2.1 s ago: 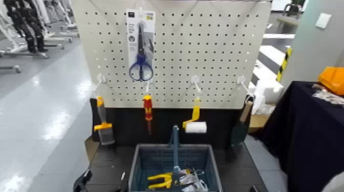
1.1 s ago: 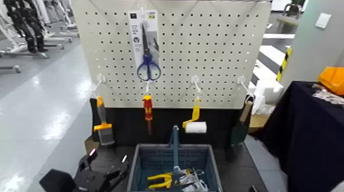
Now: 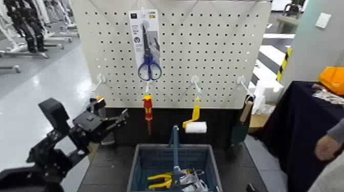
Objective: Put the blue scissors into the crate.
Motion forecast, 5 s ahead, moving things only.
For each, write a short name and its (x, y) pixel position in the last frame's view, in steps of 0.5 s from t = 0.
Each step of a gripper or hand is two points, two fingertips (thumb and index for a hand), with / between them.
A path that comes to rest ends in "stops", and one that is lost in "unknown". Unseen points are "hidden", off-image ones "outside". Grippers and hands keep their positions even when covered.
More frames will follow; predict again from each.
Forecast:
blue scissors on white card: (147, 46) (142, 45) (142, 45) (144, 45) (146, 46) (146, 45) (146, 45) (145, 43) (145, 40) (145, 35) (151, 28)
left gripper: (103, 99)/(127, 110) (112, 79)/(134, 92) (120, 63)/(141, 77) (127, 51)/(145, 68) (133, 45)/(149, 62) (138, 45)/(153, 58) (142, 48)/(155, 54) (148, 48)/(155, 50) (150, 45)/(155, 46) (151, 40)/(155, 41) (157, 33)/(161, 34)
right gripper: (217, 188)/(250, 184) (215, 186)/(247, 183) (212, 184)/(244, 181) (210, 183)/(241, 179) (208, 182)/(240, 177) stops
human hand: (317, 153)/(321, 159) (311, 149)/(314, 157) (315, 155)/(319, 163) (314, 156)/(318, 164) (313, 157)/(318, 165) stops

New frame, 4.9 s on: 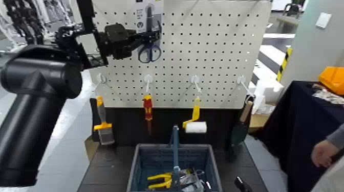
blue scissors on white card: (149, 28) (156, 26) (162, 45) (167, 85) (162, 122) (160, 139) (156, 150) (154, 158) (154, 166) (154, 171) (151, 171)
left gripper: (156, 33)/(160, 34) (162, 31)/(166, 32) (169, 50)/(173, 52) (173, 89)/(177, 91) (168, 124)/(172, 126) (165, 141)/(169, 143) (160, 151)/(165, 153) (156, 153)/(163, 158) (153, 152)/(162, 161) (149, 149)/(161, 163) (145, 145)/(157, 161)
human hand: (312, 159)/(317, 166) (312, 159)/(317, 167) (311, 158)/(316, 166) (311, 158)/(316, 165) (312, 159)/(317, 167) (312, 158)/(317, 165) (312, 163)/(317, 172) (317, 165)/(322, 176) (327, 165)/(331, 180) (329, 156)/(329, 170) (303, 109)/(284, 106)

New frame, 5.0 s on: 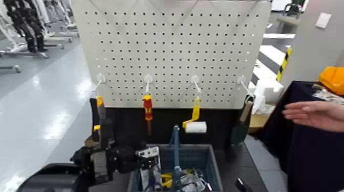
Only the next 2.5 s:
left gripper: (145, 145)/(157, 161) (140, 119)/(155, 137) (118, 129)/(144, 140) (105, 146)/(138, 153) (101, 163)/(134, 169) (100, 169)/(133, 174)
right gripper: (208, 184)/(239, 179) (209, 183)/(240, 179) (212, 182)/(244, 179) (216, 183)/(249, 179) stops
human hand: (303, 109)/(284, 106) (278, 83)/(254, 90) (240, 82)/(215, 89) (281, 62)/(253, 73) (302, 89)/(280, 104) (298, 168)/(292, 176)

